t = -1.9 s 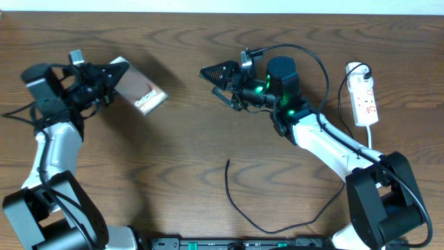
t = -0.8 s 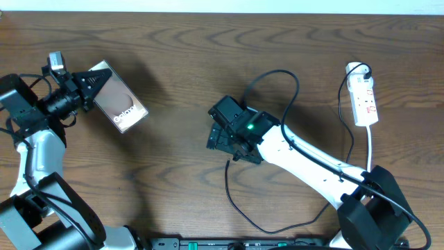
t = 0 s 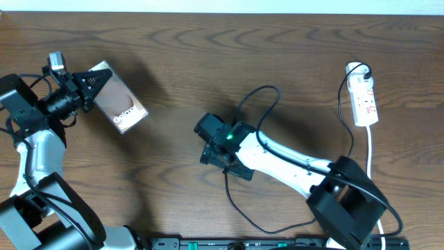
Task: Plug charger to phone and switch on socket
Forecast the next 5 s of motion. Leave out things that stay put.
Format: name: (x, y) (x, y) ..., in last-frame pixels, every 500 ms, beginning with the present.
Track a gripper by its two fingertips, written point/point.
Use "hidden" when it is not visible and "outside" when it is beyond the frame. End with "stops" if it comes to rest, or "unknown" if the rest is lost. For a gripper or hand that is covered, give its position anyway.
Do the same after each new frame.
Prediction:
Galaxy smartphone: (118, 97) (118, 97) (118, 97) (118, 97) (118, 97) (119, 97) (139, 88) (144, 75) (143, 68) (144, 69) (150, 72)
black charger cable: (330, 200) (330, 199) (329, 199) (327, 193) (318, 189) (315, 187) (302, 183) (294, 179) (291, 177) stops
robot's left gripper: (111, 73)/(110, 72) (111, 73)/(110, 72) (111, 73)/(110, 72) (111, 73)/(110, 72) (111, 73)/(110, 72) (111, 73)/(111, 72) (135, 66)/(135, 66) (139, 50)/(139, 49) (134, 42)/(135, 41) (138, 45)/(138, 44) (146, 48)/(146, 47)
robot's right gripper: (211, 160)/(241, 172) (221, 166)/(235, 172) (228, 169)/(228, 169) (228, 152)/(228, 152) (218, 107)/(218, 107) (213, 108)/(213, 108) (191, 120)/(191, 120) (182, 111)/(182, 111) (178, 114)/(178, 114) (176, 115)/(176, 115) (175, 119)/(175, 119)

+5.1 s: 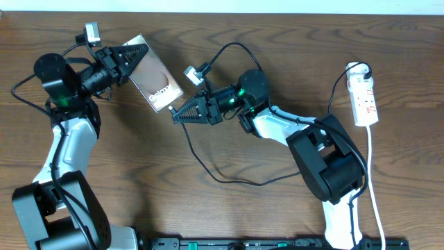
Galaxy smartphone: (151, 73) (151, 74) (153, 76) (153, 76) (151, 75) (149, 73) (151, 75) (156, 79) (148, 82) (136, 85) (136, 95)
black charger cable: (289, 176) (289, 176) (289, 176) (289, 176) (289, 176) (287, 174) (286, 173) (286, 173) (282, 171) (276, 169) (279, 173)
robot's left gripper: (146, 48)/(146, 48) (147, 49)/(147, 49) (149, 51)/(149, 51) (149, 51)/(149, 51) (149, 51)/(149, 51) (145, 49)/(145, 48) (151, 49)/(151, 49) (157, 53)/(157, 53) (135, 57)/(135, 57) (128, 61)/(128, 61) (133, 71)/(133, 71)
robot's right gripper: (175, 119)/(175, 119) (175, 119)/(175, 119) (176, 119)/(176, 119) (177, 119)/(177, 119) (176, 118)/(176, 118) (172, 115)/(172, 115) (172, 115)/(172, 115) (171, 110)/(170, 108) (174, 104)/(174, 99) (208, 92)/(222, 98) (249, 76)/(279, 80)

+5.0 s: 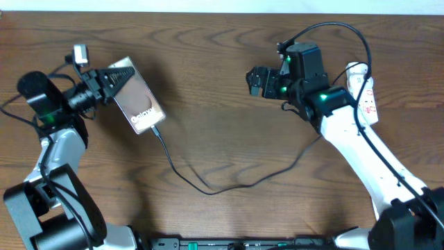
Galaxy smartphone: (136, 95) (164, 132) (164, 140) (163, 142) (160, 144) (157, 146) (153, 148) (152, 149) (154, 150) (159, 147) (158, 146)
black charger cable: (279, 173) (302, 191) (306, 191) stops
robot's left gripper: (133, 71)/(133, 71) (160, 120)/(160, 119) (157, 125)/(157, 124) (155, 126)/(158, 122) (152, 127)/(162, 113) (149, 131)/(161, 113) (144, 136)/(157, 116) (141, 140)/(155, 119) (140, 144)/(154, 123) (138, 147)/(153, 125) (137, 148)/(153, 127)
robot's right gripper: (249, 76)/(279, 80) (256, 75)/(289, 80) stops

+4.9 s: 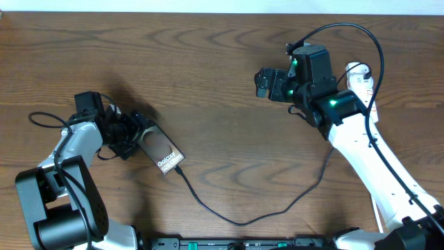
robot's left gripper: (138, 147)/(153, 126) (131, 156)/(148, 135) (122, 111)/(144, 97) (148, 87)/(177, 84) (159, 85)/(191, 85) (158, 85)/(190, 85) (158, 88)/(190, 87) stops
robot's right gripper: (257, 77)/(289, 81) (257, 77)/(289, 82) (257, 78)/(289, 82) (316, 57)/(347, 69) (388, 77)/(418, 90) (364, 89)/(389, 95) (352, 83)/(377, 86) (346, 90)/(370, 95) (347, 89)/(372, 93) (345, 84)/(369, 89) (344, 85)/(368, 91)

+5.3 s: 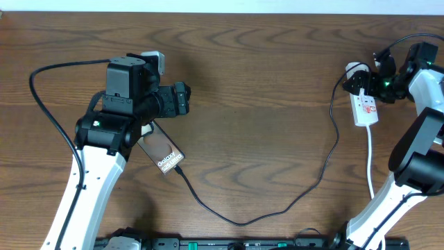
robot's left gripper: (158, 90)/(190, 90) (158, 90)/(190, 90) (158, 91)/(190, 90) (158, 96)/(189, 95) (158, 96)/(189, 95) (141, 93)/(176, 96) (104, 119)/(142, 121) (103, 134)/(137, 132) (112, 144)/(143, 139) stops
robot's right gripper: (343, 86)/(367, 93) (344, 86)/(369, 94) (381, 77)/(414, 90) (396, 68)/(429, 88) stops

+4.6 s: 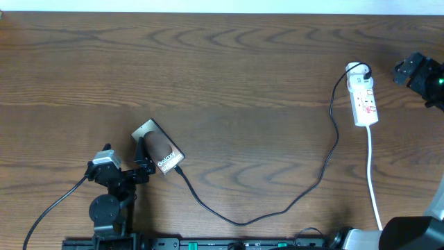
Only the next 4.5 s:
robot's right gripper: (396, 68)/(429, 88) (396, 68)/(429, 88) (342, 36)/(382, 37) (304, 116)/(344, 103) (308, 147)/(346, 139) (320, 142)/(359, 141) stops

